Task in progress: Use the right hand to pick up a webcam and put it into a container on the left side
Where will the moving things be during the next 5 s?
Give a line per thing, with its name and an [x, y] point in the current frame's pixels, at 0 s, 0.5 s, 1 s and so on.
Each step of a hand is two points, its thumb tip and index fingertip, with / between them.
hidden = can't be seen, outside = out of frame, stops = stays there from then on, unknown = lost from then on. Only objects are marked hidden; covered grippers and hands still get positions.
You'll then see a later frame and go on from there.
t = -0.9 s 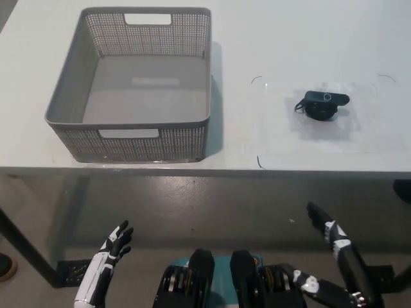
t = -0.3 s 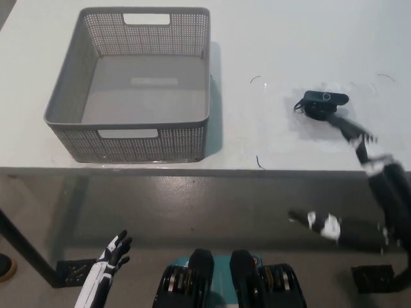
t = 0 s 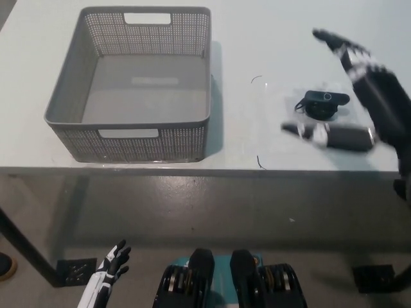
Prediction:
black webcam: [323, 105] [323, 105] [323, 105] [323, 105] [325, 105] [332, 104] [337, 101] hidden hidden hidden [127, 21]
left robot hand: [128, 268]/[125, 241] [128, 275]/[125, 247] [127, 280]/[124, 252] [127, 277]/[124, 250] [126, 271]/[123, 245] [126, 264]/[122, 238] [125, 259]/[120, 234] [123, 253]/[118, 228] [121, 251]/[118, 225] [125, 244]/[123, 218] [129, 232]/[129, 208]
right robot hand: [282, 126]/[314, 32] [275, 58]/[301, 0] [291, 84]/[315, 46] [286, 101]/[308, 65] [298, 123]/[315, 89] [313, 109]/[317, 94] [318, 102]/[320, 91] [312, 20]/[316, 18] outside outside [113, 31]/[116, 9]

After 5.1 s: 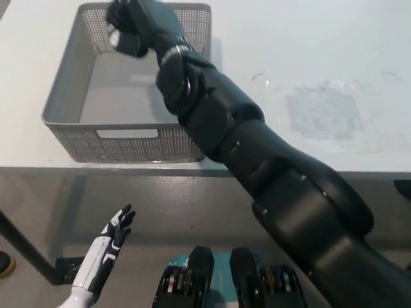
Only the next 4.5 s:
black webcam: [127, 21] [151, 72] [155, 90] [148, 116] stops
left robot hand: [130, 230]/[130, 205] [132, 227]/[133, 204] [134, 223]/[136, 200] [136, 223]/[139, 200] [136, 224]/[139, 200] [135, 228]/[139, 205] [134, 230]/[138, 207] [128, 203]/[130, 180] [128, 202]/[129, 179] [129, 230]/[130, 207]
right robot hand: [113, 31]/[116, 9] [135, 78]/[142, 56] [140, 95]/[143, 74] [129, 106]/[148, 57] outside outside [272, 126]/[311, 51] [301, 253]/[334, 169] [282, 258]/[310, 200] [284, 262]/[311, 204]

